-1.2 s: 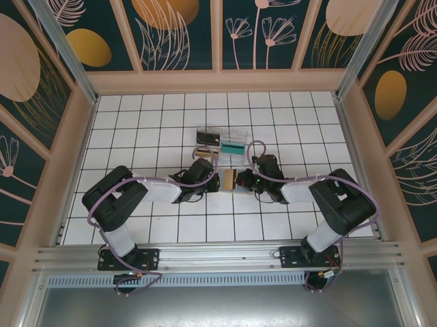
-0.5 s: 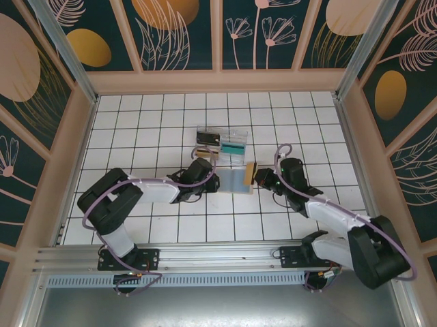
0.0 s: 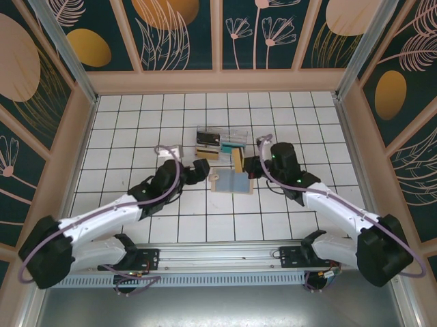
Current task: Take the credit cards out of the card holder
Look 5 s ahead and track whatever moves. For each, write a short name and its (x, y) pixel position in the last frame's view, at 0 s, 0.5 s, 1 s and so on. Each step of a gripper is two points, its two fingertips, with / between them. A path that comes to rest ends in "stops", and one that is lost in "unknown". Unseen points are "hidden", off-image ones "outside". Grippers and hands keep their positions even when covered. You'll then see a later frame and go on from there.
gold credit card with black stripe: (238, 160) (214, 145) (206, 147) stops
robot's left gripper: (184, 165)/(205, 161) (156, 173)/(176, 166) (145, 178)/(164, 170) (145, 179)/(164, 170) (145, 179)/(164, 170) (145, 180)/(164, 171) (145, 180)/(164, 171) (145, 181)/(164, 172) (149, 182)/(170, 174) (159, 172)/(182, 165) (116, 154)/(140, 143)
robot's right gripper: (244, 160)/(244, 160) (218, 147)/(218, 147) (212, 147)/(212, 147) (208, 151)/(209, 151) (208, 153)/(208, 153) (208, 153)/(209, 149) (211, 151)/(213, 144) (212, 148)/(214, 141) (217, 144)/(222, 137) (264, 145)/(290, 140) (300, 148)/(324, 155)

